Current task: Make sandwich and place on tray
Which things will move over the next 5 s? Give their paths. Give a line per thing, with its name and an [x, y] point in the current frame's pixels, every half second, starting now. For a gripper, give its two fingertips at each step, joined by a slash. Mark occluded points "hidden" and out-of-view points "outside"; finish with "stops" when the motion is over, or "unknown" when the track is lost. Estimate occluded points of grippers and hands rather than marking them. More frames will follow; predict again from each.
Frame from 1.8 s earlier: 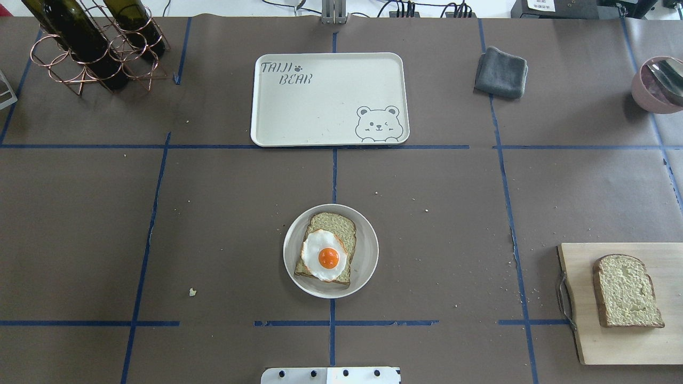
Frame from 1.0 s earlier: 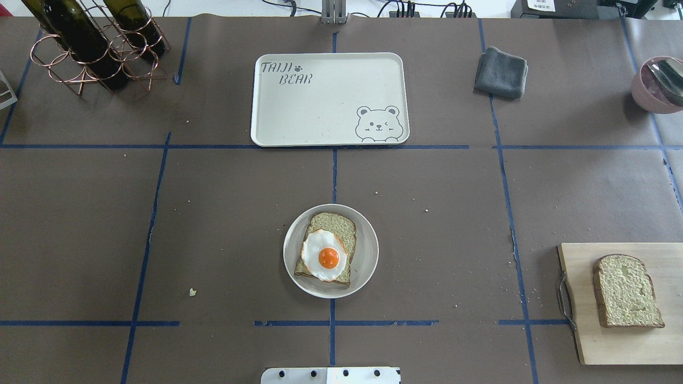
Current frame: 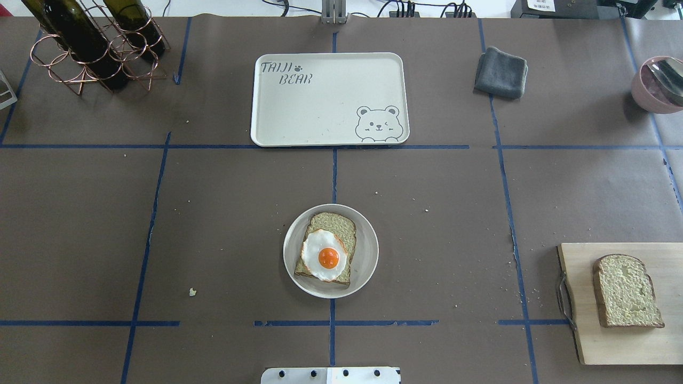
plain bread slice: [627, 291] [627, 291] [627, 291] [627, 291] [627, 291] [627, 291] [627, 291] [626, 292] [589, 281] [534, 263] [427, 247]
robot's right gripper: [670, 227]/outside [638, 263]/[672, 259] [632, 274]/[661, 274] [641, 282]/[665, 284] [638, 284]/[662, 286] [636, 287]/[657, 288] [637, 289]/[655, 290] [643, 290]/[647, 290] [632, 290]/[635, 291] [560, 261]/[562, 261] [415, 243]/[418, 243]

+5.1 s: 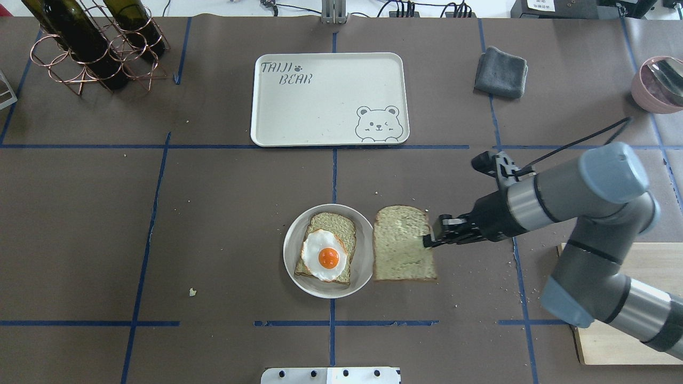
plain bread slice: [403, 244] [325, 247] stops
robot's left gripper: outside outside outside outside outside outside outside [138, 192]/[167, 190] [260, 246]/[281, 241] [279, 258]/[295, 255] [289, 251]/[298, 249]
robot's right gripper: [390, 245]/[393, 245] [348, 245]/[351, 246] [343, 247]/[346, 247] [345, 247]/[348, 247] [347, 246]/[349, 247] [345, 243]/[355, 246] [355, 213]/[390, 226] [406, 199]/[445, 210] [450, 192]/[489, 199] [459, 190]/[497, 197] [460, 190]/[498, 197]

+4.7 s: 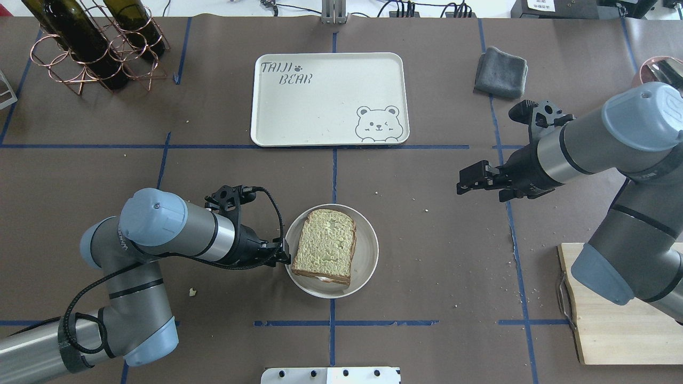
plain bread slice: [324, 246] [325, 246] [328, 242] [334, 229] [344, 150] [351, 99] [348, 96] stops
round white plate: [331, 251] [331, 251] [334, 247] [339, 235] [346, 157] [352, 108] [350, 103] stops
bread slice with egg topping: [327, 250] [327, 250] [328, 246] [335, 234] [344, 157] [351, 108] stops
fried egg: [324, 255] [325, 255] [327, 251] [334, 239] [345, 160] [353, 109] [350, 106] stops
robot's left gripper: [282, 257]/[295, 254] [291, 249]/[299, 248] [295, 248]/[302, 247] [304, 231]/[306, 230] [312, 173]/[314, 172] [324, 127]/[325, 125] [321, 124]/[324, 121] [307, 125]/[322, 111] [256, 143]/[275, 131] [140, 167]/[164, 167] outside
robot's right gripper: [459, 190]/[498, 197] [461, 191]/[499, 198] [464, 193]/[502, 199] [466, 193]/[505, 200] [489, 194]/[529, 202] [504, 197]/[544, 205] [506, 198]/[546, 206] [506, 199]/[545, 207] [537, 185]/[577, 195] [647, 189]/outside outside

